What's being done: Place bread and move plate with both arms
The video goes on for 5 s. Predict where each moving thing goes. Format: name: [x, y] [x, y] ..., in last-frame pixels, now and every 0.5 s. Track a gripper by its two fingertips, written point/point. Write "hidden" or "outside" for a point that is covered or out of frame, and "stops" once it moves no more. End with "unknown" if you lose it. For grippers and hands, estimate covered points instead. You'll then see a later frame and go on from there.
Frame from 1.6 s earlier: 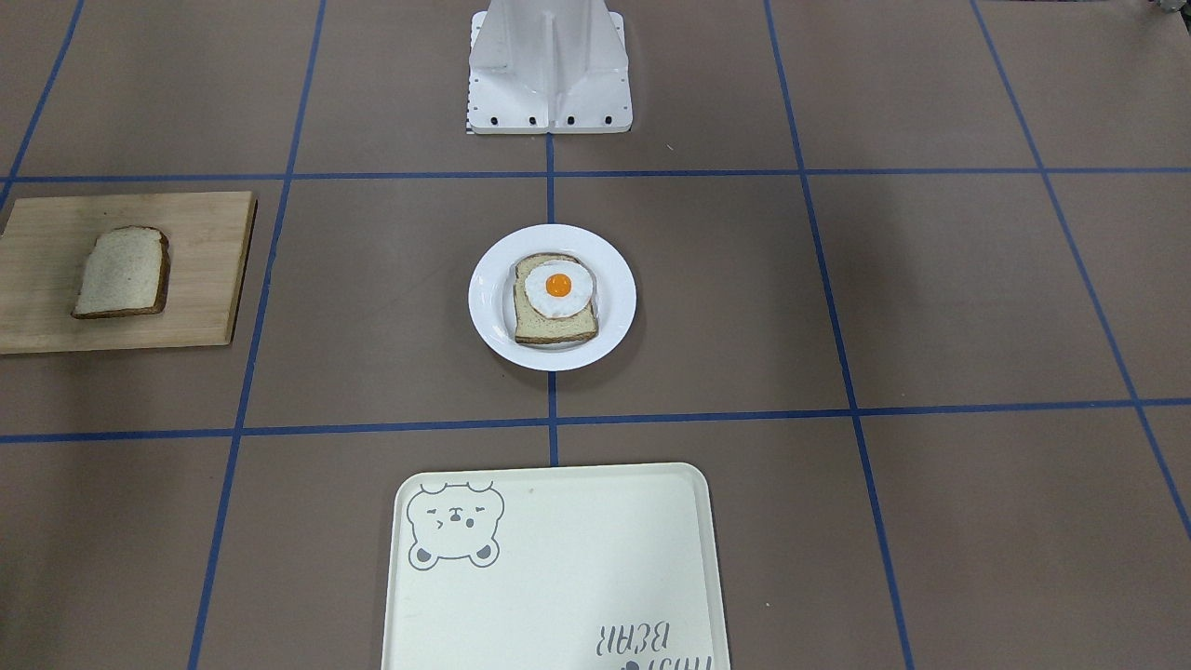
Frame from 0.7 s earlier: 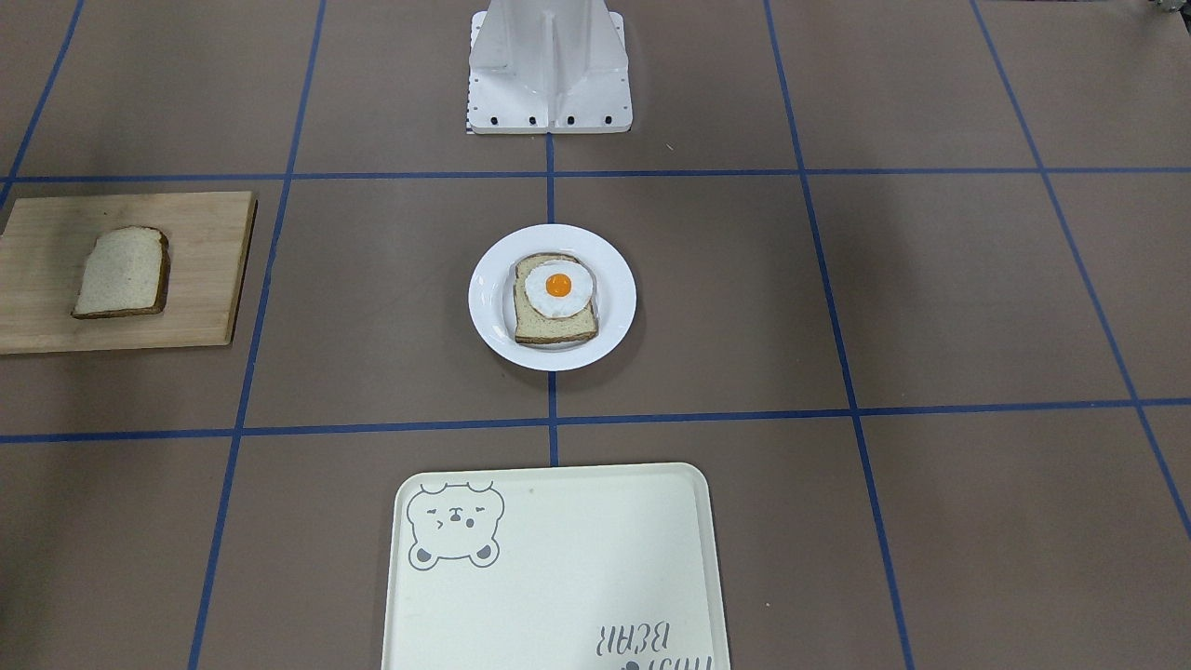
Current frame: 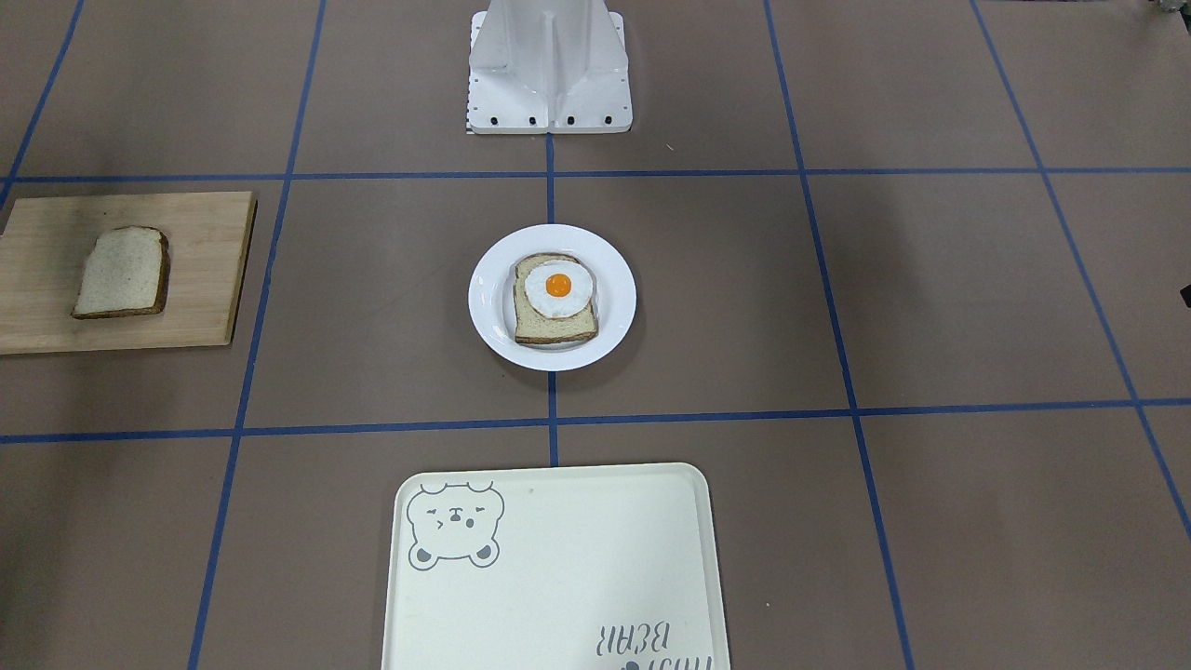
robot's right gripper: outside [19, 297]/outside [32, 307]/outside [69, 287]/[14, 302] [89, 284]/[38, 301] [99, 286]/[58, 301] [99, 288]/[68, 298] [98, 288]/[75, 297] [97, 290]/[80, 295] [91, 292]/[89, 292] [103, 278]/[102, 278]

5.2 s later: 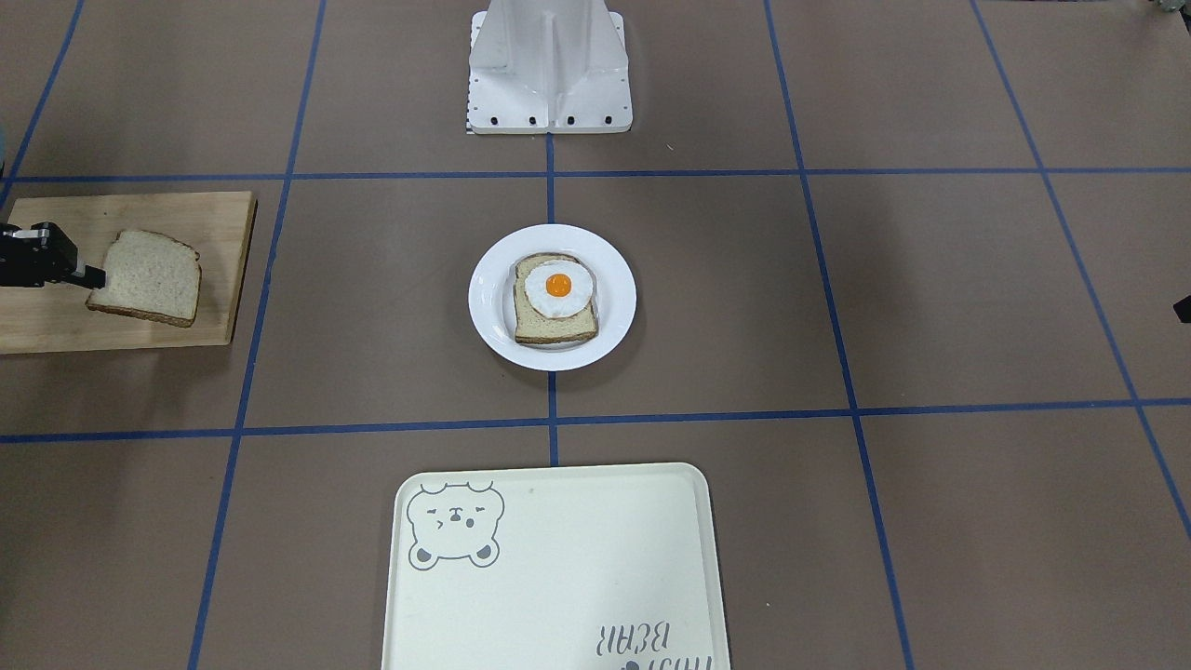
plain bread slice: [147, 277] [248, 312] [384, 314] [509, 281] [565, 268] [562, 276] [558, 284] stops
robot's left gripper: outside/[1178, 316] outside/[1177, 326] outside/[1177, 326] outside/[1175, 325] outside/[1174, 324] outside/[1174, 323] outside/[1174, 323] [1184, 334]/[1117, 330] [953, 359]/[898, 354] [760, 314]/[713, 307] [683, 306]/[641, 297]
robot's right gripper: [104, 281]/[103, 281] [164, 342]/[162, 342] [344, 322]/[343, 322] [511, 278]/[510, 278] [538, 270]/[537, 270] [538, 280]/[537, 281] [527, 296]/[526, 297] [529, 301]/[510, 307] [458, 332]/[402, 343] [343, 387]/[275, 397] [275, 408]/[201, 417]

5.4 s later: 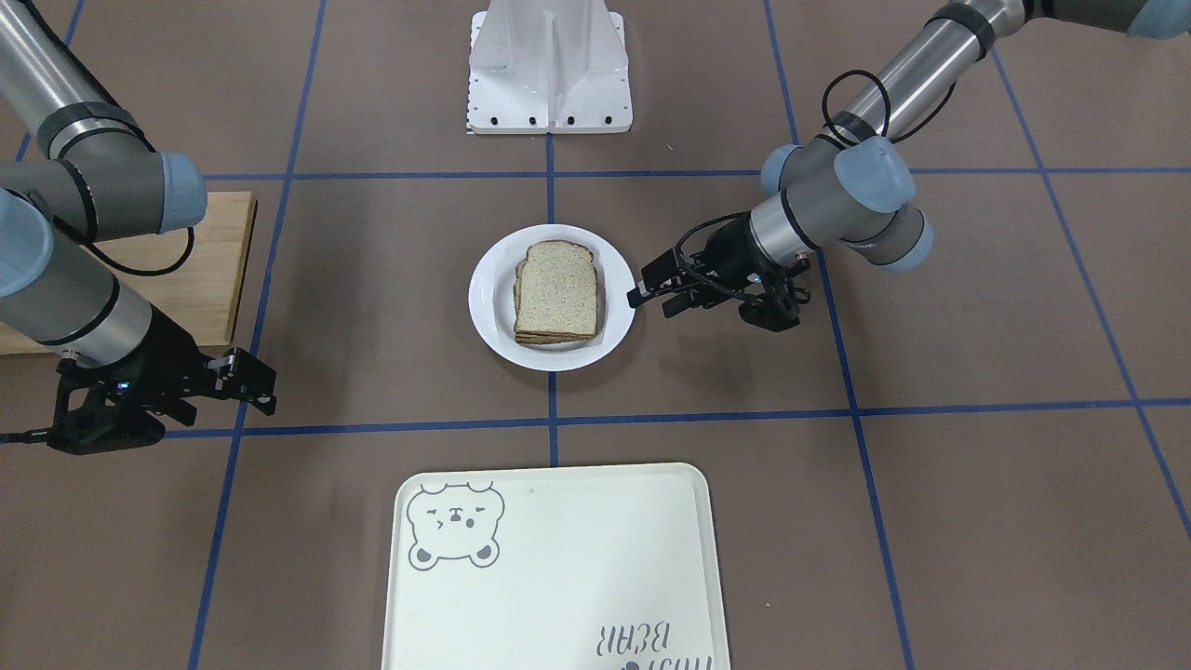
plain bread slice: [556, 289] [556, 289] [556, 289] [556, 289] [556, 289] [555, 288] [545, 283] [531, 287] [534, 347] [545, 436] [556, 526]
round white plate: [553, 298] [553, 298] [553, 298] [553, 298] [553, 298] [552, 298] [543, 296] [531, 301] [534, 360] [545, 447] [556, 534]
bread slice with fried egg: [555, 300] [555, 300] [555, 300] [555, 300] [555, 300] [554, 299] [547, 298] [535, 302] [537, 361] [548, 449] [559, 537]
robot's left gripper: [665, 311]/[629, 300] [641, 305]/[620, 296] [638, 302]/[618, 293] [631, 294]/[611, 285] [622, 287]/[603, 278] [613, 282]/[597, 274] [603, 276]/[601, 274] [597, 272]/[595, 270] [569, 303]/[568, 302] [584, 396]/[583, 396] [583, 457]/[582, 458]
robot's right gripper: [270, 408]/[196, 418] [272, 408]/[198, 418] [273, 409]/[199, 419] [279, 406]/[206, 417] [279, 408]/[207, 418] [278, 409]/[206, 418] [280, 408]/[208, 419] [279, 410]/[206, 421] [244, 419]/[170, 427] [219, 422]/[145, 428] [208, 420]/[133, 426]

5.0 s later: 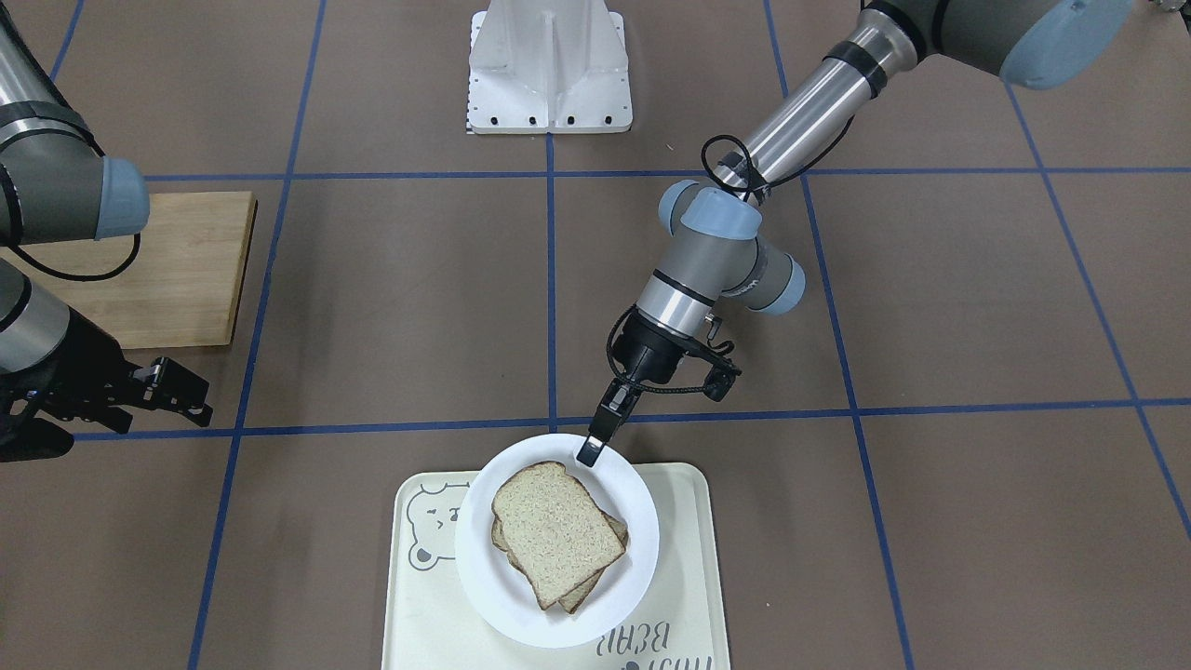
plain bread slice: [556, 532] [550, 547] [544, 561] [540, 571] stops
round white plate: [556, 540] [554, 549] [552, 559] stops
bread slice with fried egg: [560, 543] [557, 554] [553, 564] stops
robot's left gripper: [584, 459]/[583, 460] [576, 481]/[573, 485] [610, 405]/[605, 417] [671, 346]/[670, 354] [821, 328]/[812, 328] [1096, 340]/[1065, 336] outside outside outside stops
robot's right gripper: [207, 419]/[132, 426] [195, 410]/[121, 417] [189, 407]/[114, 413] [176, 407]/[101, 412] [71, 404]/outside outside outside outside outside outside outside

